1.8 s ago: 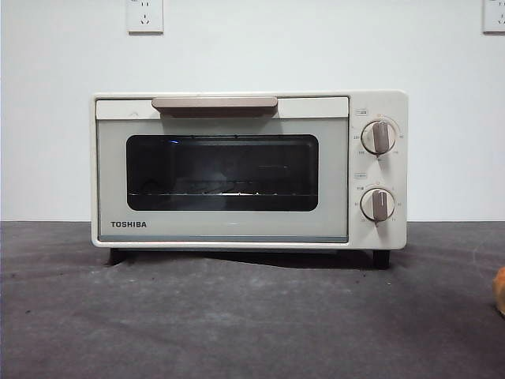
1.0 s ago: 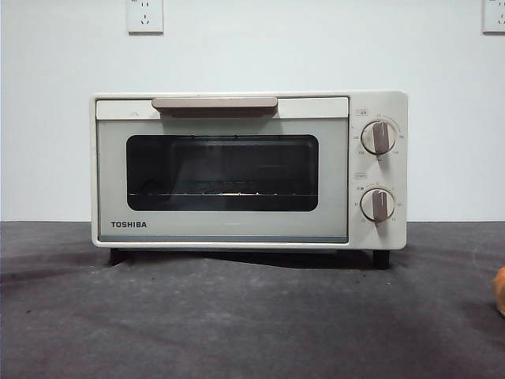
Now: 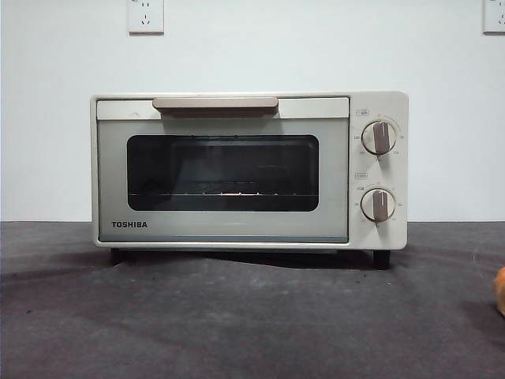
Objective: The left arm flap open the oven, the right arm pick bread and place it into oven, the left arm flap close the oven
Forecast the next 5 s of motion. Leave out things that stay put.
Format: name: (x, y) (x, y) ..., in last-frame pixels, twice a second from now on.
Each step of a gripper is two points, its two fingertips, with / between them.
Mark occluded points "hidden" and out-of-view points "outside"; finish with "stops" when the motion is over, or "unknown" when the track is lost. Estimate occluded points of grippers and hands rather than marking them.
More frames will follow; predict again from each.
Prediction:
golden bread roll: (500, 291) (500, 291) (500, 291) (500, 291) (500, 291) (500, 291) (501, 286) (502, 233) (503, 178) hidden hidden
left gripper: outside outside outside outside outside outside outside outside outside (141, 32)/(149, 24) (194, 77)/(201, 73)

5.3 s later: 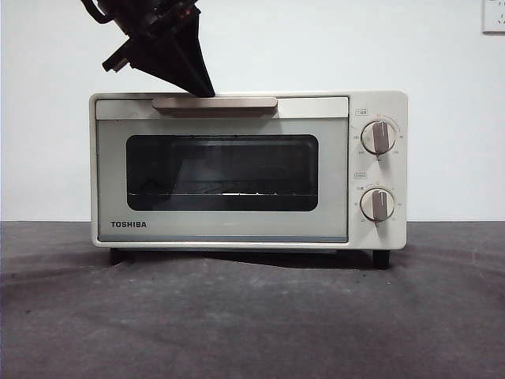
golden bread roll: hidden hidden hidden hidden hidden hidden (447, 33) (287, 132) (265, 171) (270, 165) (271, 182)
oven door with glass window: (223, 170) (222, 170) (219, 170) (214, 179) (208, 216) (205, 264) stops
left gripper: (204, 98)/(212, 96) (197, 99)/(204, 96) (192, 110)/(198, 106) (169, 138)/(176, 133) (153, 172)/(161, 166) (145, 155)/(154, 147) (72, 53)/(82, 44) outside outside outside outside
right gripper: outside outside outside outside outside outside outside (264, 113)/(310, 129) (256, 150)/(289, 171) (257, 141)/(297, 166) (273, 121)/(320, 157)

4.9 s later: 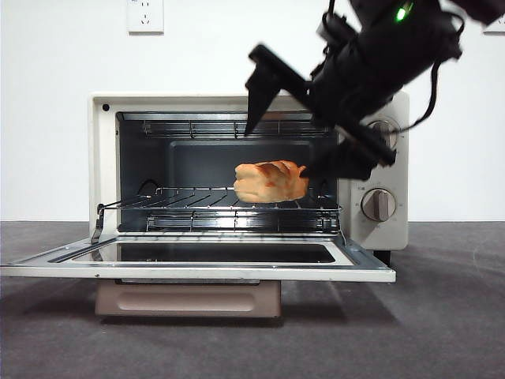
golden bread roll: (271, 182) (271, 182) (271, 182) (271, 182) (273, 177) (273, 170) (273, 172) stops
oven door with glass window: (205, 264) (205, 264) (205, 264) (205, 264) (205, 243) (214, 193) (222, 169) stops
left gripper: outside (3, 190)/(9, 186) outside (5, 302)/(11, 297) (19, 286)/(26, 280) (66, 189)/(71, 184) (100, 70)/(103, 66) outside outside outside outside
right gripper: (245, 134)/(301, 174) (378, 72)/(397, 86) outside outside outside outside outside outside outside outside outside

